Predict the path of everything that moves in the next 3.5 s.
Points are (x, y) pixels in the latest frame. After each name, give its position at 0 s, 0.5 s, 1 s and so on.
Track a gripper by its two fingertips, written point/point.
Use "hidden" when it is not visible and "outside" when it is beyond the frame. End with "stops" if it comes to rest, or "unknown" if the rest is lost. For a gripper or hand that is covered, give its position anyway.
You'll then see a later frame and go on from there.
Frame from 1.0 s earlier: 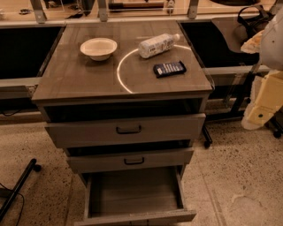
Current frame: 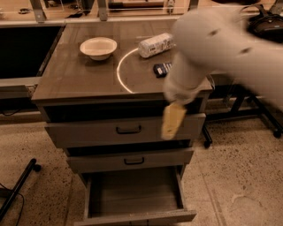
robot gripper with yellow fingers: (166, 138)/(169, 79) (150, 136)/(152, 83) (149, 130)/(151, 77) (151, 128)/(153, 75) (160, 122)/(162, 68) (169, 114)/(170, 59) (180, 106)/(178, 48) (193, 97)/(186, 39)

